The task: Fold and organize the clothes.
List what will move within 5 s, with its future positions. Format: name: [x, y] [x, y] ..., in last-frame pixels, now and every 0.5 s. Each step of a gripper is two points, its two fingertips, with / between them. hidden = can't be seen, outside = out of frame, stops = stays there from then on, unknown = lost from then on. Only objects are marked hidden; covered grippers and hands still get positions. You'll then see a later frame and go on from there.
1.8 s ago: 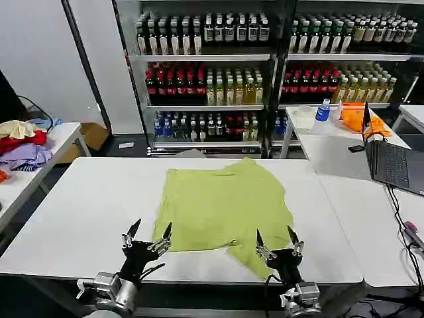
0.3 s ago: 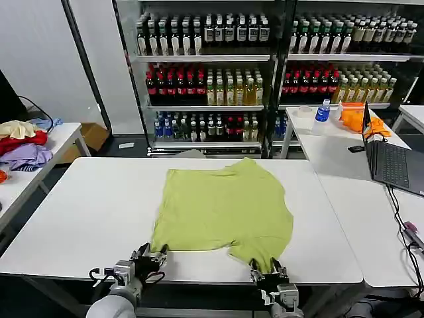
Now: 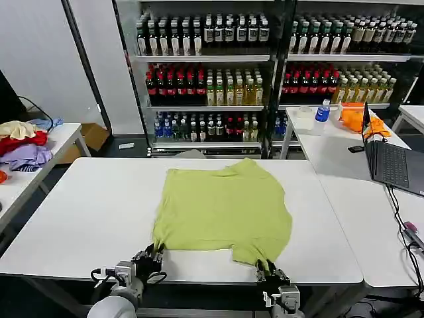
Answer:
robot's left gripper: [160, 247]/[160, 247] [153, 246]/[154, 246] [153, 238]/[153, 239] [156, 226]/[156, 227] [157, 219]/[165, 220] [149, 217]/[171, 220] [148, 221]/[170, 225] [161, 225]/[162, 225] [162, 228]/[162, 228] [162, 233]/[163, 233] [159, 247]/[160, 247]
robot's right gripper: [262, 264]/[262, 264] [271, 259]/[271, 259] [277, 240]/[277, 240] [270, 214]/[270, 214] [260, 205]/[275, 200] [258, 209]/[279, 201] [270, 216]/[292, 211] [279, 224]/[284, 223] [277, 230]/[277, 230] [280, 234]/[280, 234] [289, 248]/[291, 248]

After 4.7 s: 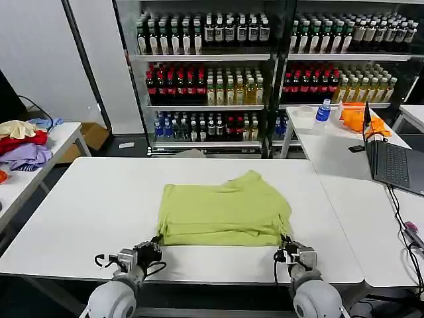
lime green T-shirt: [225, 213] [227, 221] [229, 229] [231, 234] stops
robot's left gripper: [161, 238]/[162, 238] [146, 248]/[170, 253] [135, 238]/[161, 244] [133, 220]/[157, 225] [144, 207]/[166, 212] [152, 201]/[172, 205] [165, 199]/[168, 199] [170, 201]/[171, 201] [168, 197]/[169, 197] [166, 192]/[166, 192] [167, 203]/[168, 204]
robot's right gripper: [283, 238]/[283, 238] [281, 256]/[306, 253] [288, 245]/[314, 242] [281, 218]/[306, 214] [262, 193]/[283, 190] [253, 184]/[272, 182] [254, 187]/[260, 187] [255, 191]/[255, 191] [257, 190]/[257, 190] [263, 181]/[263, 181] [278, 186]/[278, 186]

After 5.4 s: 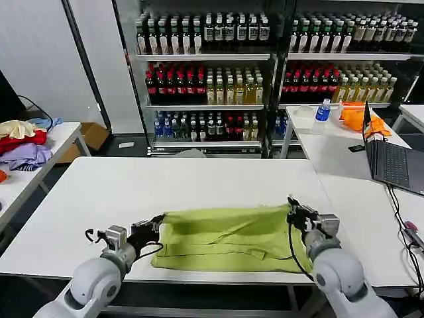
lime green T-shirt: [232, 239] [232, 245] [233, 246] [233, 246] [233, 246] [234, 246] [213, 240] [186, 233] [159, 227] [176, 229] [188, 232]
robot's left gripper: [164, 218]/[165, 218] [157, 224]/[174, 230] [154, 227]/[176, 233] [156, 230]/[177, 231] [174, 233]/[174, 233] [177, 235]/[177, 235] [165, 228]/[166, 228] [126, 213]/[126, 213] [108, 193]/[108, 193] [153, 192]/[154, 191] [195, 208]/[199, 205]
robot's right gripper: [289, 201]/[289, 201] [274, 223]/[297, 221] [277, 225]/[301, 223] [282, 227]/[306, 226] [282, 229]/[307, 228] [283, 231]/[308, 230] [284, 230]/[309, 229] [284, 228]/[309, 227] [282, 226]/[307, 225] stops

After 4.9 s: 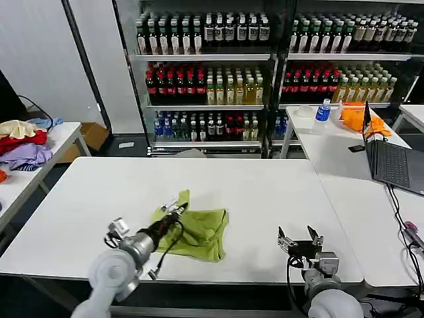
lime green T-shirt: [188, 231] [189, 234] [189, 234] [189, 234] [189, 234] [190, 233] [191, 233] [137, 216] [91, 202] [131, 216] [171, 216]
robot's left gripper: [189, 204]/[190, 204] [203, 218]/[219, 212] [175, 216]/[192, 211] [145, 222]/[163, 216] [157, 226]/[173, 220] [173, 223]/[173, 223] [172, 218]/[173, 218] [122, 200]/[123, 200] [96, 184]/[97, 184] [164, 209]/[165, 210] [200, 205]/[219, 212]
robot's right gripper: [279, 226]/[303, 225] [280, 226]/[304, 224] [280, 225]/[305, 224] [282, 225]/[307, 224] [284, 225]/[309, 224] [285, 226]/[310, 226] [285, 226]/[310, 225] [286, 221]/[311, 220] [285, 220]/[310, 219] [288, 224]/[313, 223] [289, 222]/[314, 221]

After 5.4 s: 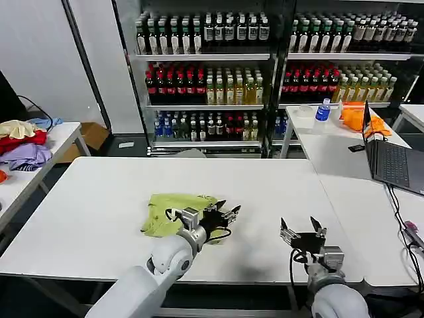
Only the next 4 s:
lime green T-shirt: [184, 218] [184, 218] [184, 218] [192, 213] [202, 207] [215, 200] [225, 197] stops
robot's left gripper: [225, 200]/[244, 207] [172, 188]/[193, 190] [127, 199]/[150, 196] [120, 206]/[143, 203] [121, 209]/[144, 207] [124, 209]/[147, 207] [129, 208]/[152, 206] [133, 200]/[156, 198] [136, 199]/[159, 198]
robot's right gripper: [282, 218]/[307, 216] [237, 203]/[259, 201] [199, 201]/[206, 200] [202, 199]/[202, 199] [219, 196]/[219, 196] [226, 188]/[244, 184] [240, 176]/[259, 169] [251, 178]/[272, 173] [261, 193]/[285, 189]

